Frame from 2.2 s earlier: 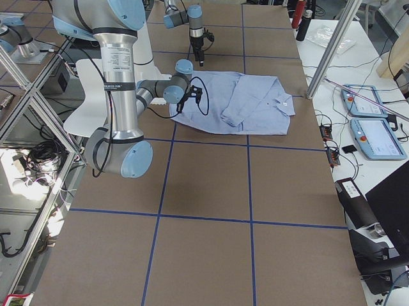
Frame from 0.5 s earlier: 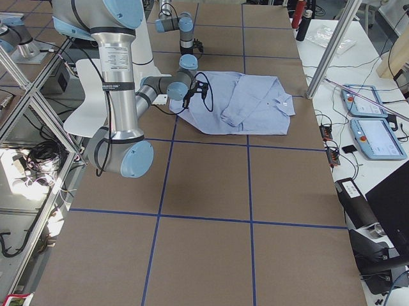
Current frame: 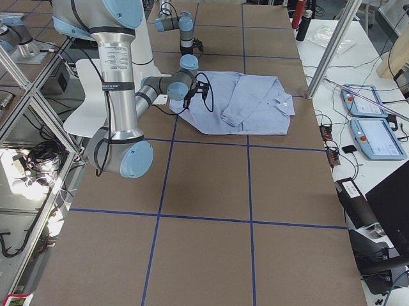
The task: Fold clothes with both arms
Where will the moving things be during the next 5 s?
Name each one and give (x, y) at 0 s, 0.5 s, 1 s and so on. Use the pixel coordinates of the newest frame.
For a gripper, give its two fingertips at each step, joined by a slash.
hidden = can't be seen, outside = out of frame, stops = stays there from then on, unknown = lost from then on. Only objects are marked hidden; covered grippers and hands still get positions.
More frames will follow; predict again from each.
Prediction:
light blue shirt: (235, 103) (235, 103) (230, 100) (224, 97) stops
robot's left gripper: (187, 70)/(188, 71) (188, 68)/(188, 69) (185, 58)/(185, 58) (175, 51)/(175, 51) (169, 45)/(169, 45) (177, 50)/(177, 50) stops
robot's right gripper: (187, 108)/(187, 108) (187, 108)/(187, 108) (182, 100)/(181, 101) (174, 91)/(173, 91) (172, 93)/(172, 93) (180, 105)/(180, 105) (182, 108)/(182, 109) (183, 109)/(183, 110) (183, 110)/(183, 110) stops

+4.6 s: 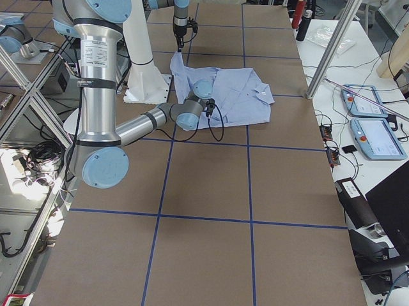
light blue shirt: (221, 96) (222, 97) (223, 97) (225, 96) (231, 95) (235, 93) (238, 93) (240, 93) (242, 93) stops
robot's left gripper: (179, 52)/(179, 52) (180, 52)/(180, 52) (185, 50)/(185, 50) (192, 47)/(192, 47) (207, 41)/(207, 41) (224, 39)/(224, 39) (240, 43)/(240, 43) (249, 47)/(249, 47) (253, 52)/(253, 52) stops
robot's right gripper: (185, 112)/(185, 112) (186, 113)/(186, 113) (189, 111)/(189, 111) (200, 107)/(200, 107) (223, 98)/(223, 98) (243, 95)/(242, 96) (259, 96)/(259, 97) (269, 96)/(269, 97) (269, 106)/(269, 106) stops

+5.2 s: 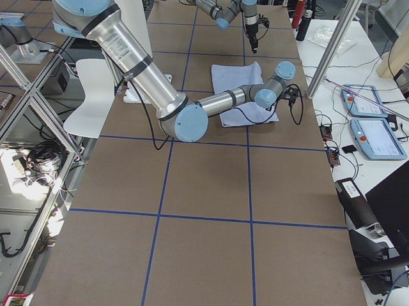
light blue shirt: (243, 96) (243, 96) (243, 96) (243, 96) (243, 96) (243, 96) (243, 96) (243, 96) (238, 98) (215, 111) (200, 119)
robot's left gripper: (253, 51)/(254, 53) (249, 41)/(253, 47) (248, 38)/(251, 43) stops
robot's right gripper: (267, 107)/(267, 110) (258, 107)/(256, 119) (238, 111)/(236, 126) (230, 116)/(228, 130) (225, 115)/(223, 126) (226, 118)/(224, 125) (227, 120)/(226, 127) (227, 121)/(227, 122) (214, 119)/(214, 119) (175, 118)/(175, 118) (145, 113)/(145, 113)

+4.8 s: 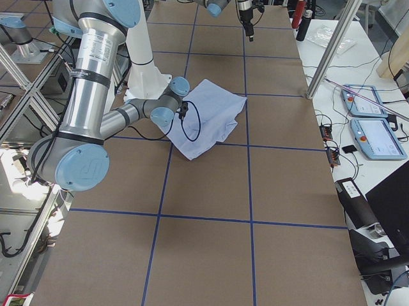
light blue shirt: (202, 119) (198, 119) (194, 120) (190, 121) (190, 121) (190, 121) (190, 121) (192, 120) (205, 112) (216, 106) (227, 101)
robot's left gripper: (248, 36)/(251, 42) (244, 41)/(246, 46) (223, 56)/(226, 61) (202, 71)/(205, 75) (201, 77)/(205, 82) (202, 79)/(205, 83) (203, 82)/(205, 85) (204, 82)/(204, 83) (219, 72)/(219, 72) (245, 68)/(245, 68) (264, 72)/(264, 72)
robot's right gripper: (155, 116)/(155, 116) (153, 110)/(151, 115) (200, 101)/(195, 116) (221, 98)/(217, 114) (222, 96)/(218, 112) stops

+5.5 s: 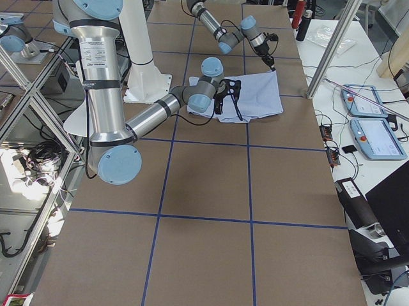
robot's left gripper: (274, 71)/(274, 71) (276, 71)/(278, 71) (268, 63)/(273, 64) (248, 50)/(253, 52) (241, 48)/(246, 49) (241, 48)/(245, 51) (240, 49)/(245, 51) (240, 49)/(245, 51) (240, 49)/(245, 51) (236, 53)/(240, 55) (213, 68)/(218, 71)
robot's right gripper: (223, 96)/(221, 112) (224, 95)/(222, 111) (221, 94)/(221, 109) (216, 94)/(216, 108) (206, 95)/(207, 107) (204, 99)/(205, 110) (203, 102)/(203, 111) (200, 107)/(200, 107) (200, 107)/(200, 107) (200, 101)/(199, 108) (200, 94)/(198, 106)

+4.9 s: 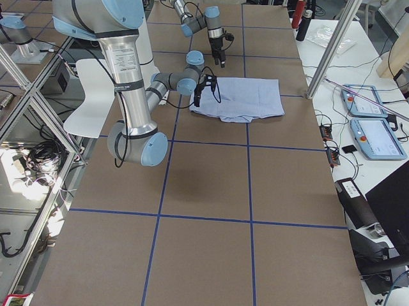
robot's left gripper: (216, 66)/(222, 68) (201, 73)/(205, 77) (196, 76)/(200, 80) (195, 78)/(198, 81) (196, 79)/(196, 80) (197, 78)/(197, 79) stops
robot's right gripper: (200, 94)/(198, 106) (202, 94)/(199, 106) (202, 93)/(200, 106) (203, 94)/(200, 106) (201, 95)/(196, 106) (199, 98)/(191, 108) (198, 100)/(189, 110) (197, 101)/(189, 111) (197, 102)/(190, 110) (196, 105)/(193, 108) (196, 103)/(196, 103)

